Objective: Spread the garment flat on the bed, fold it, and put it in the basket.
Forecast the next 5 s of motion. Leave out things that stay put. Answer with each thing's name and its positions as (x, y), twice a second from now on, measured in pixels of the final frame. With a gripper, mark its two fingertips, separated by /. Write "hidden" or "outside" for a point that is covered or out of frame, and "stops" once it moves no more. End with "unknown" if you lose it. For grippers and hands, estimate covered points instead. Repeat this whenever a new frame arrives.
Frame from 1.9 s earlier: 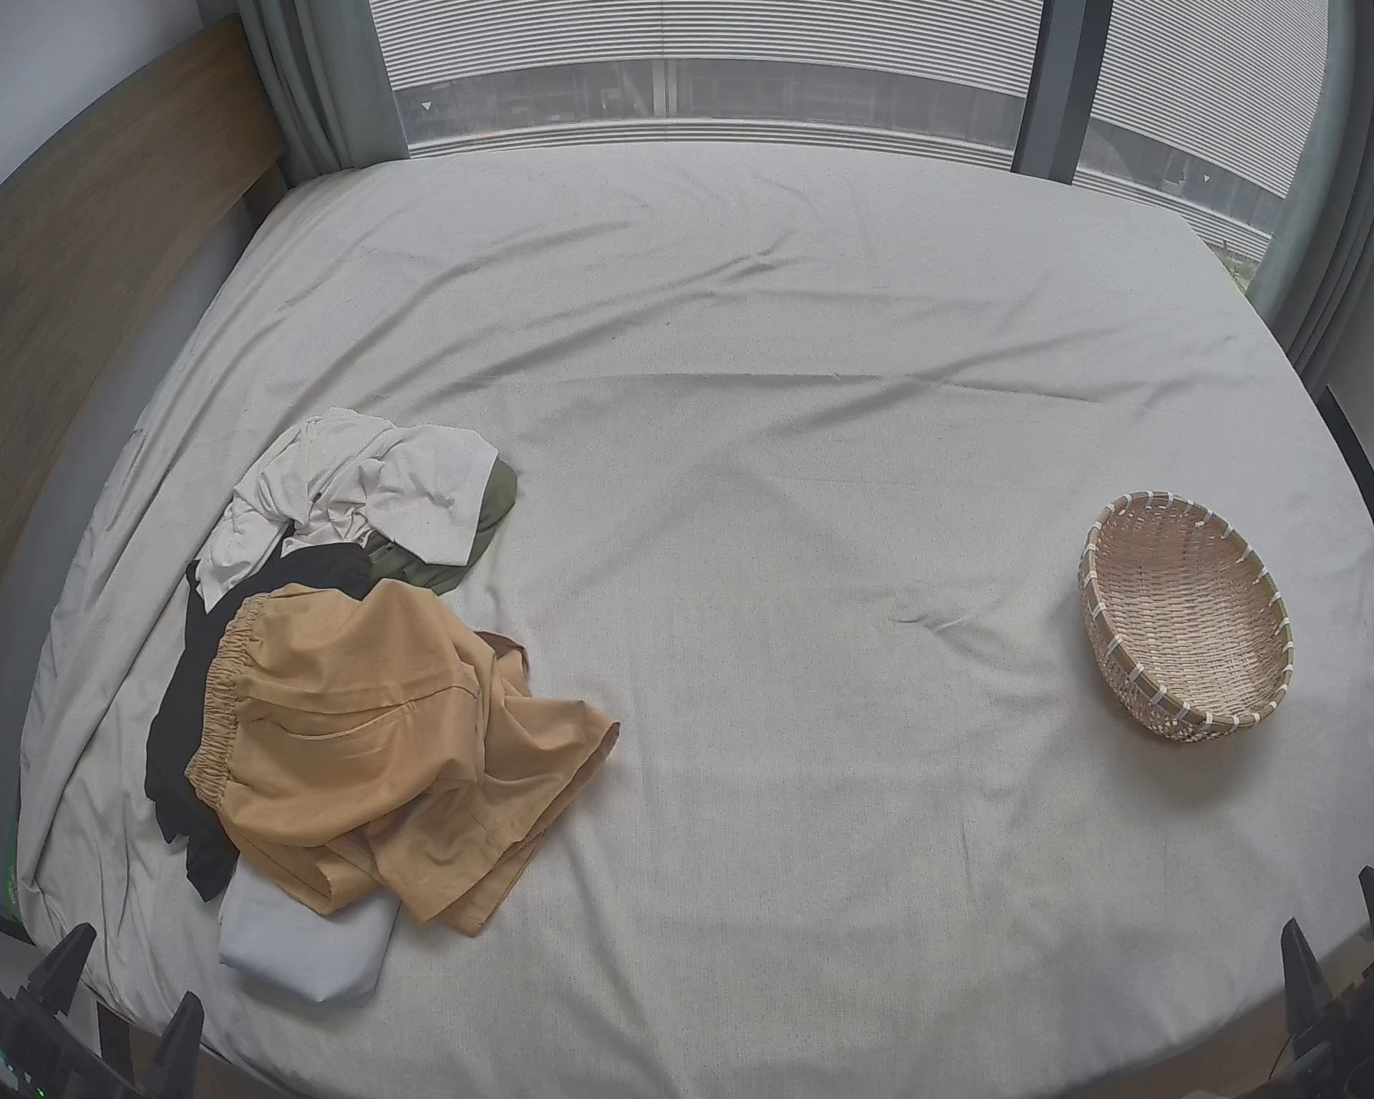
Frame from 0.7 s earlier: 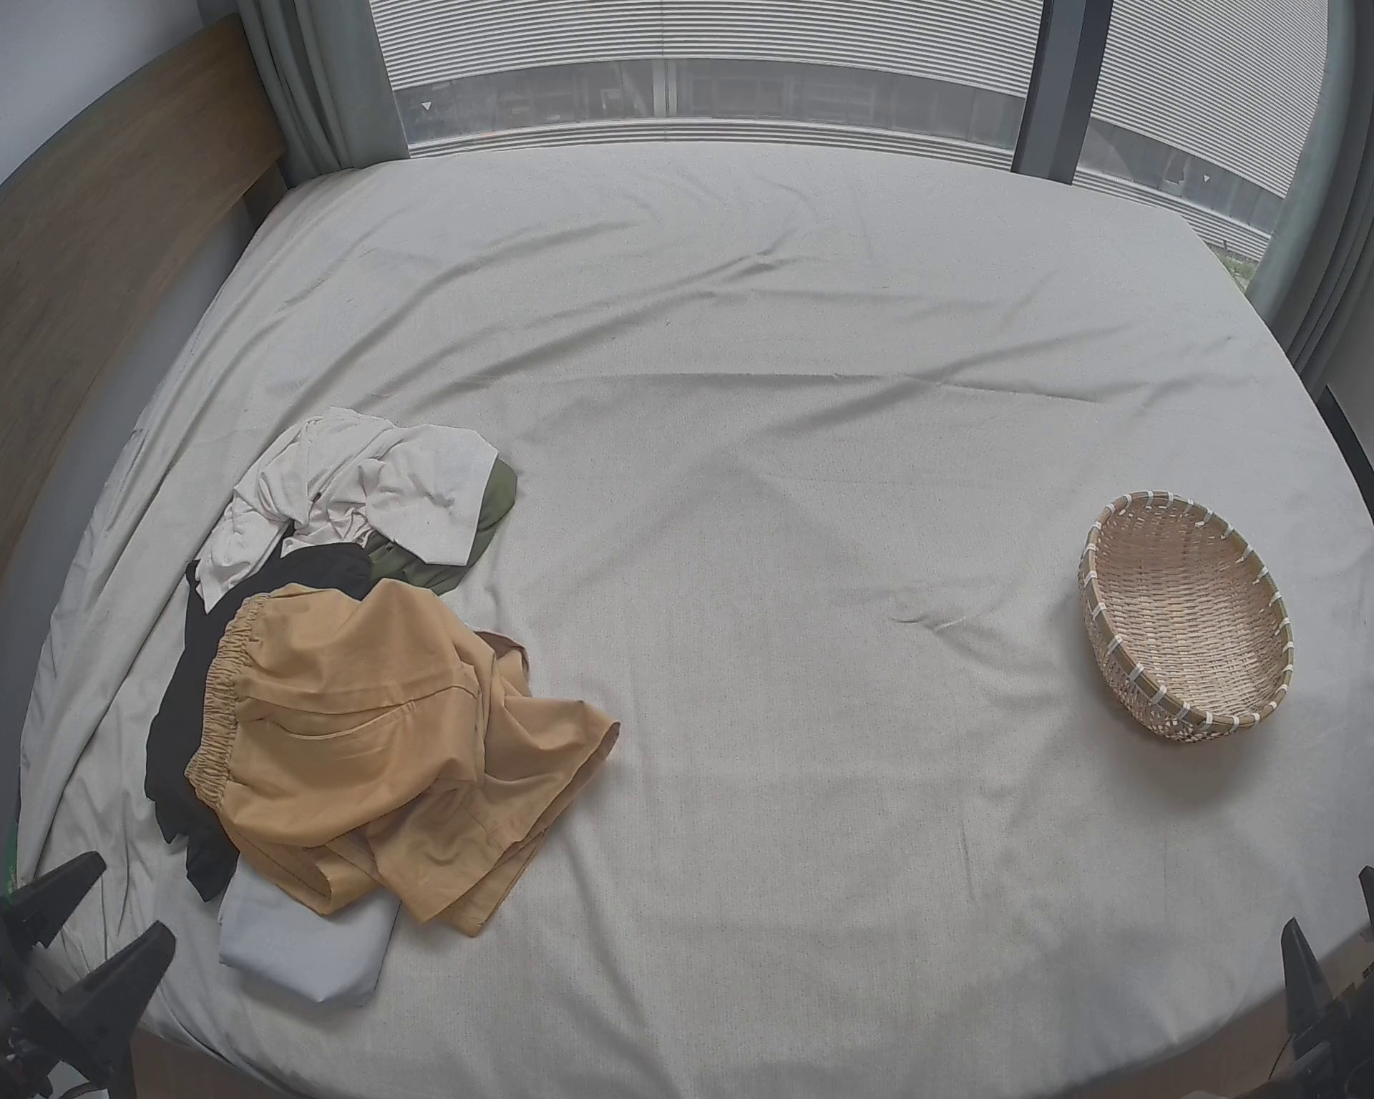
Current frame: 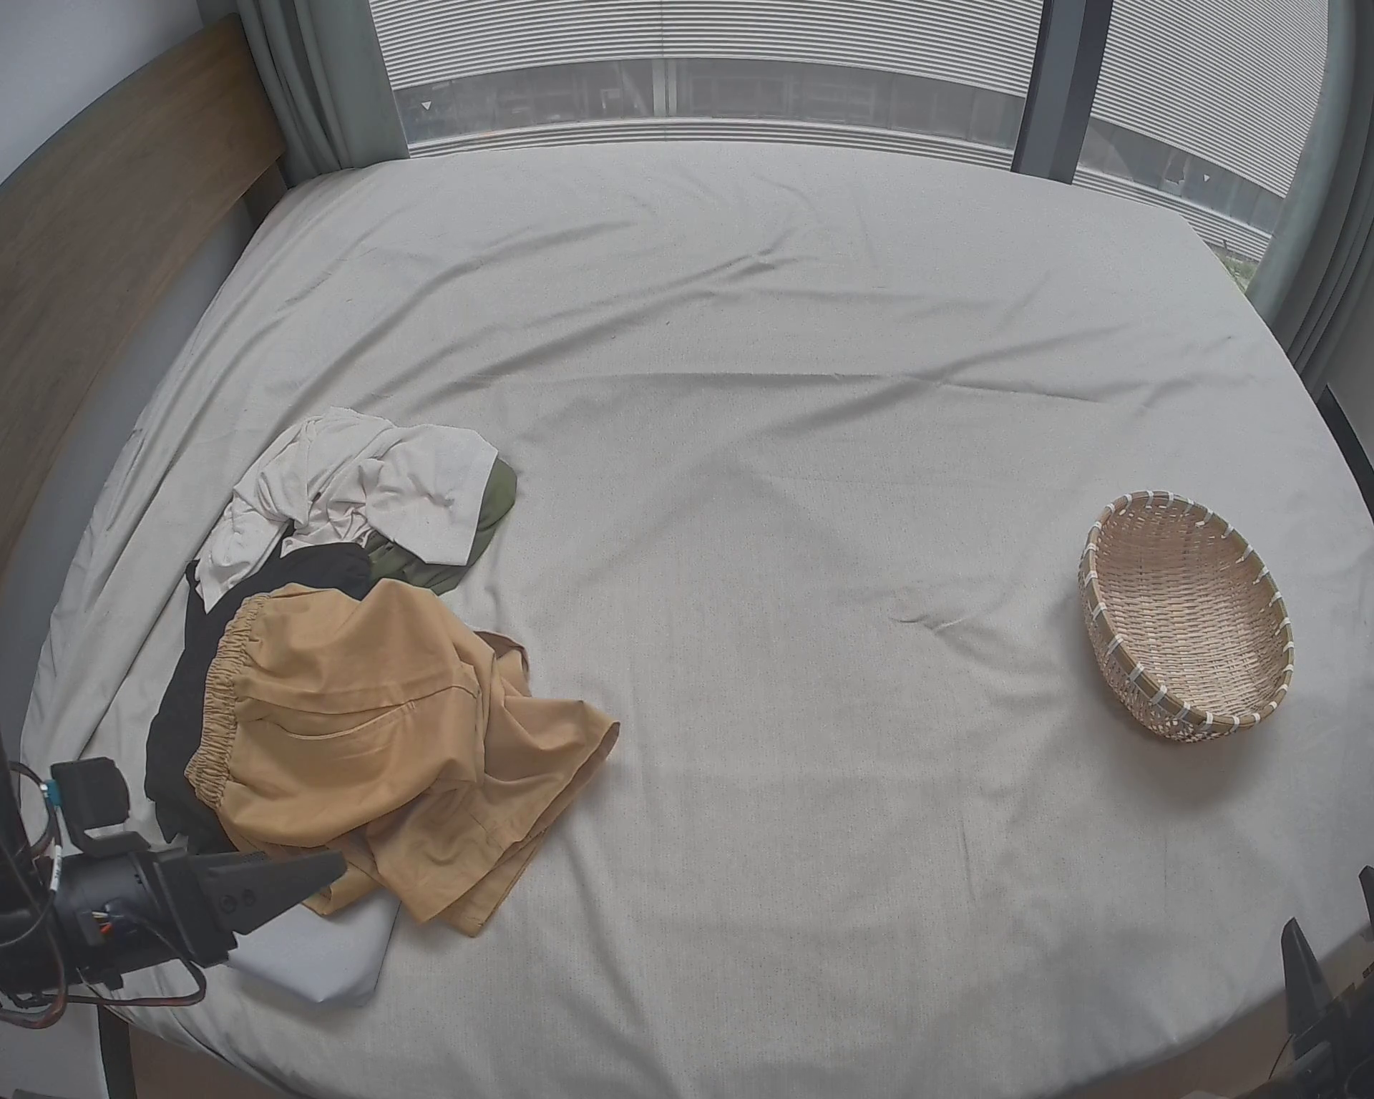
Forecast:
tan drawstring shorts: (393, 747) (393, 747) (393, 747) (393, 747) (393, 747) (394, 747) (395, 747) (421, 743) (465, 737) (509, 730) (590, 737)
robot's left gripper: (269, 855)/(342, 858) (332, 885)/(413, 878) (381, 898)/(462, 894) (395, 938)/(477, 936) (414, 897)/(494, 893) (422, 911)/(501, 906) (435, 873)/(513, 859) (512, 860)/(516, 860) (639, 783)/(643, 782) (757, 757)/(762, 756) (872, 746)/(878, 745)

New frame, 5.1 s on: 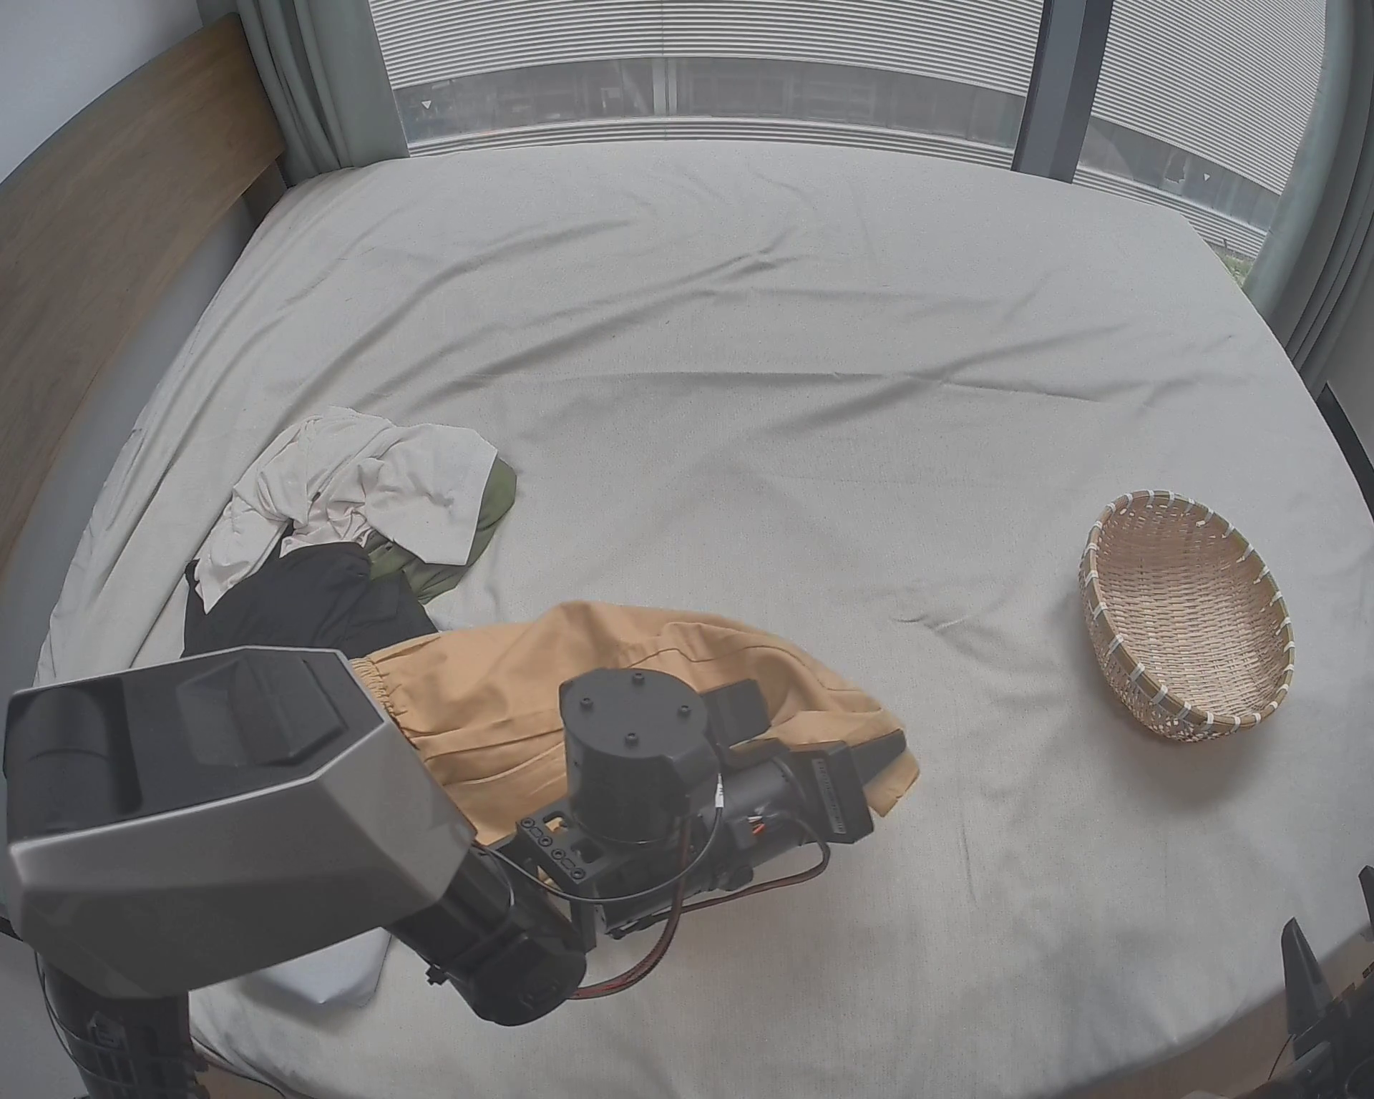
tan drawstring shorts: (618, 741) (690, 757) (702, 777) stops
robot's left gripper: (902, 735)/(908, 735) (987, 721)/(993, 721) (940, 750)/(1037, 744) (853, 843)/(963, 843) (661, 843)/(761, 843) (510, 806)/(594, 792) (457, 817)/(542, 810) (470, 808)/(557, 806) (501, 795)/(589, 794) (555, 792)/(560, 792) (556, 676)/(561, 675)

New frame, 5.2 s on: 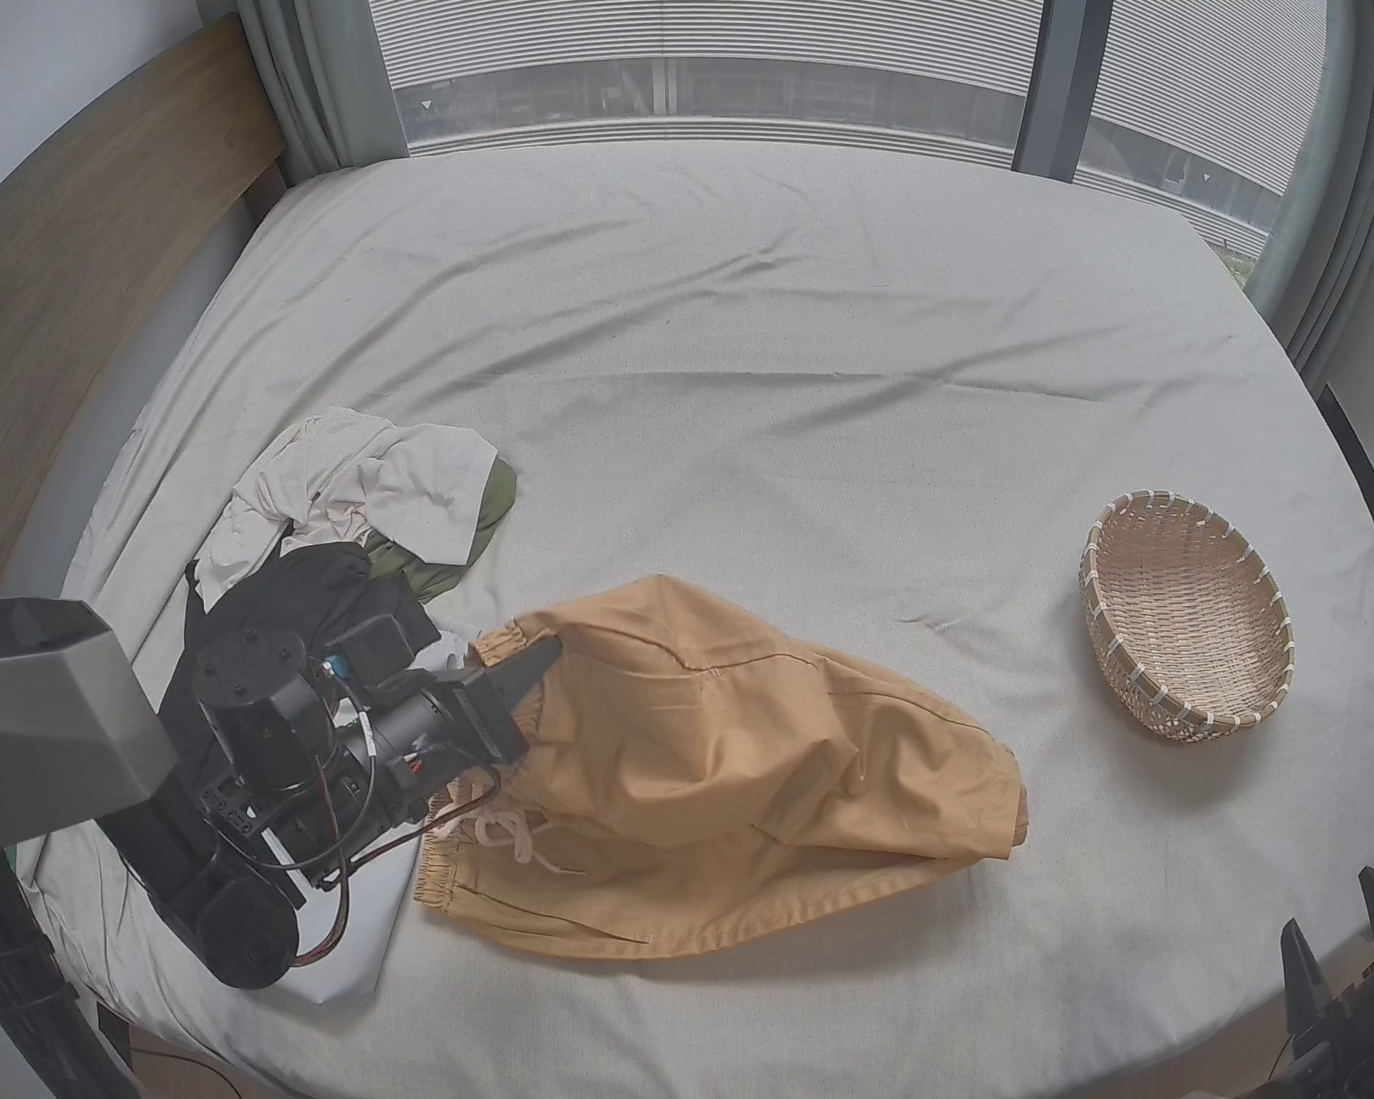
robot's left gripper: (549, 634)/(554, 633) (532, 590)/(537, 589) (528, 603)/(532, 602) (526, 602)/(530, 601) (529, 598)/(533, 596) (521, 592)/(526, 591) (520, 591)/(525, 590) (522, 589)/(526, 587) (522, 589)/(527, 588) (509, 629)/(513, 627) (498, 645)/(503, 644)
robot's right gripper: (1297, 915)/(1367, 866) (1297, 914)/(1368, 866) (1361, 870)/outside (1327, 796)/(1335, 773) (1141, 713)/(1183, 731) (1047, 720)/(1099, 756) (1002, 721)/(1050, 771) (979, 713)/(1016, 761) (1007, 713)/(1008, 716) (1015, 761)/(1017, 762) (954, 768)/(992, 798)

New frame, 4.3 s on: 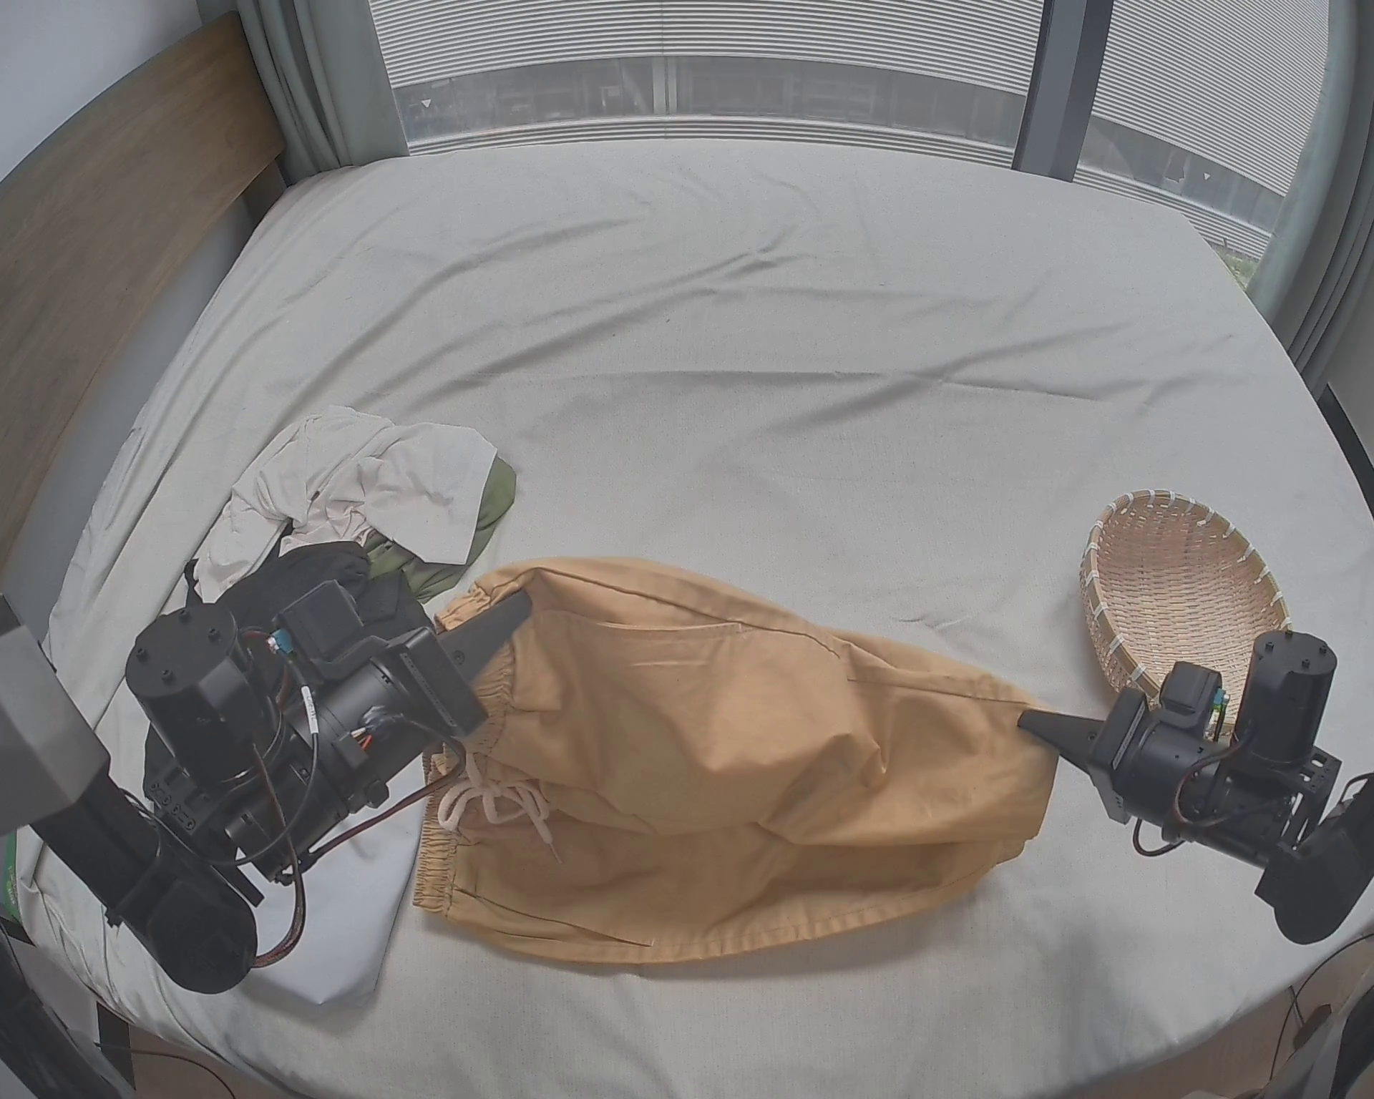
tan drawstring shorts: (708, 771) (708, 774) (707, 777) (706, 779) (706, 777) (711, 770) (733, 735) (755, 699) (760, 684) (745, 690) (736, 681)
robot's left gripper: (518, 605)/(522, 604) (500, 642)/(505, 640) (498, 645)/(502, 644) (499, 642)/(504, 641) (500, 640)/(505, 639) (501, 640)/(506, 639) (529, 548)/(533, 546) (528, 466)/(532, 464) (442, 520)/(445, 519) (411, 521)/(414, 520) (409, 494)/(412, 492)
robot's right gripper: (1025, 720)/(1027, 723) (985, 759)/(990, 764) (963, 735)/(1006, 776) (974, 688)/(1010, 733) (943, 669)/(978, 717) (960, 690)/(962, 693) (1026, 635)/(1026, 638) (1151, 574)/(1151, 577) (1198, 499)/(1198, 502) (1162, 506)/(1162, 508) (1123, 485)/(1124, 488)

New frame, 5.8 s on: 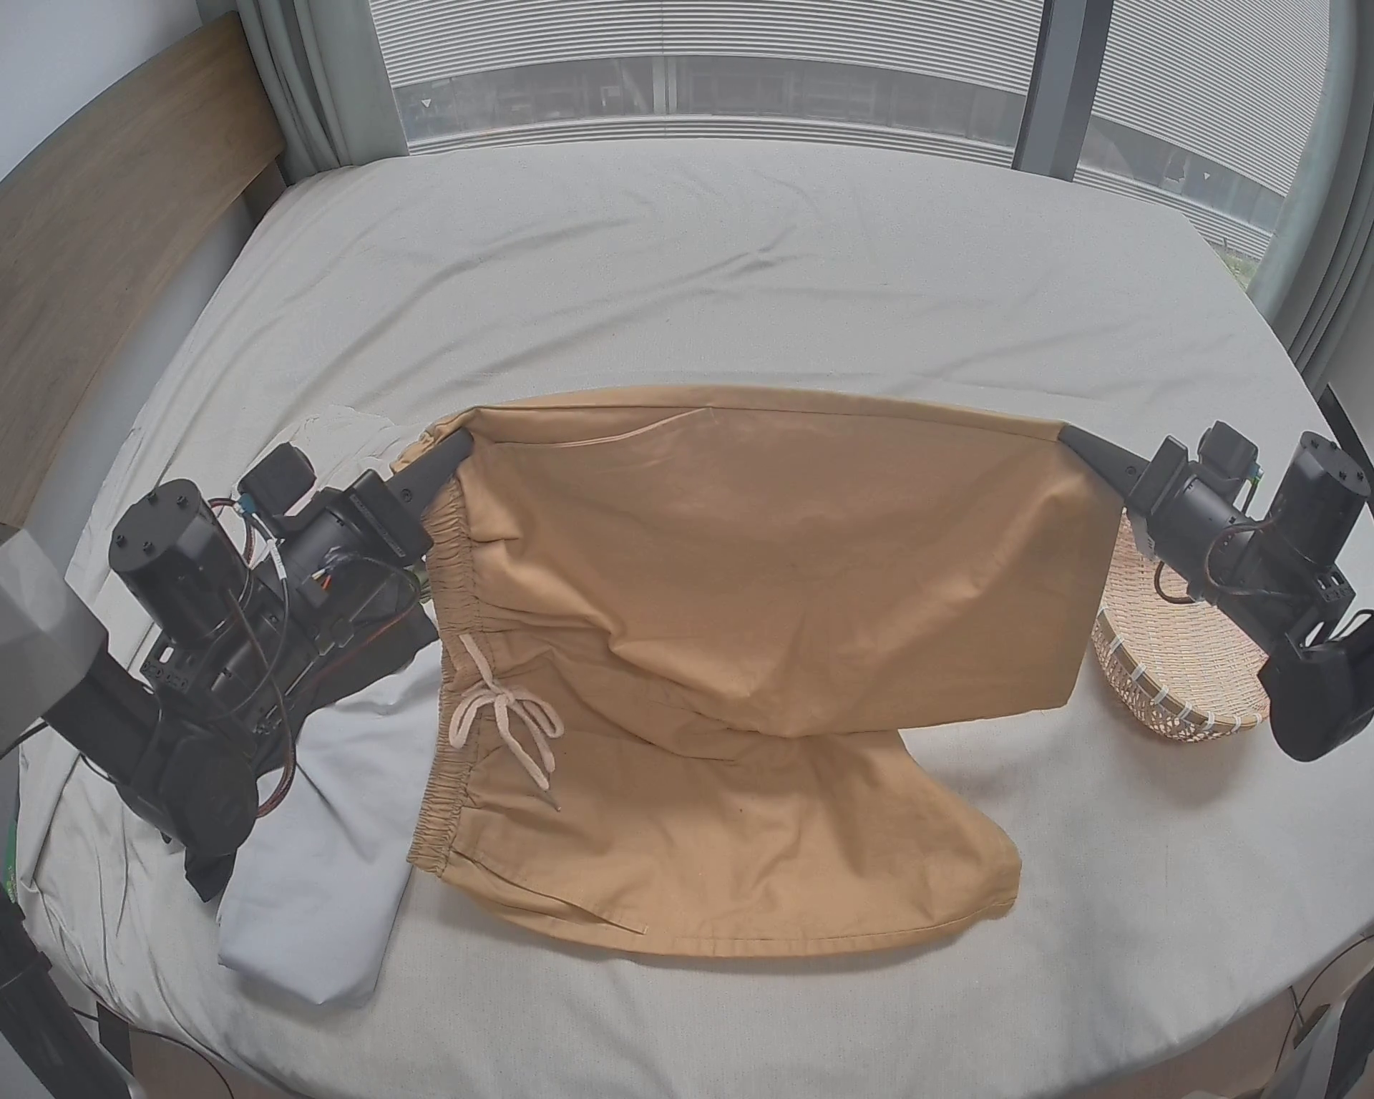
tan drawstring shorts: (736, 653) (733, 657) (726, 670) (711, 706) stops
robot's left gripper: (463, 437)/(467, 434) (486, 423)/(489, 421) (469, 460)/(515, 426) (445, 512)/(502, 465) (407, 588)/(467, 543) (468, 639)/(536, 607) (490, 660)/(562, 632) (493, 668)/(565, 641) (495, 674)/(567, 648) (504, 681)/(577, 656) (505, 688)/(579, 664)
robot's right gripper: (1066, 423)/(1067, 425) (1034, 404)/(1036, 406) (1022, 378)/(1045, 416) (1022, 426)/(1049, 470) (1017, 535)/(1051, 570) (983, 718)/(1029, 738) (977, 765)/(1020, 804) (942, 802)/(979, 855) (928, 745)/(959, 802) (958, 716)/(979, 769) (974, 729)/(975, 732)

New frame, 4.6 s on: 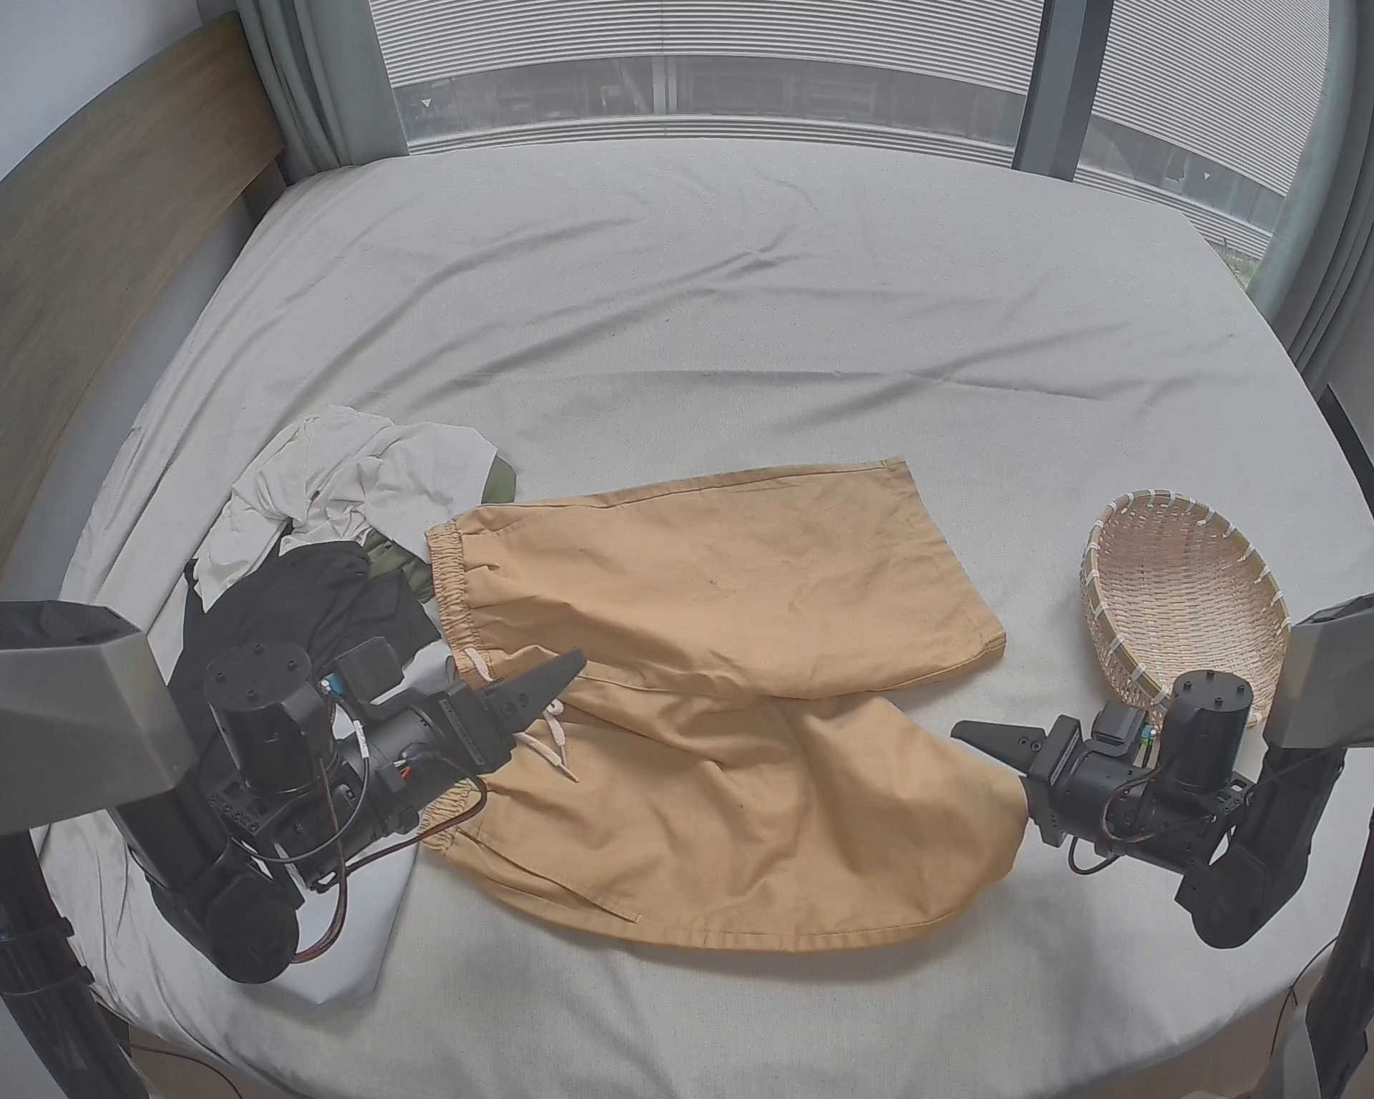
robot's left gripper: (504, 681)/(578, 656) (505, 689)/(578, 665) (501, 701)/(575, 678) (502, 710)/(576, 687) (502, 717)/(577, 694) (504, 718)/(581, 699) (504, 715)/(581, 697) (504, 717)/(581, 698) (504, 718)/(581, 701) (499, 735)/(576, 717) (434, 789)/(509, 772)
robot's right gripper: (961, 729)/(973, 759) (980, 716)/(981, 719) (955, 769)/(957, 772) (924, 849)/(948, 867) (932, 811)/(977, 854) (934, 753)/(968, 813) (943, 742)/(972, 795) (974, 737)/(976, 741) (1009, 659)/(1011, 662) (1022, 633)/(1027, 642) (1009, 597)/(1037, 657)

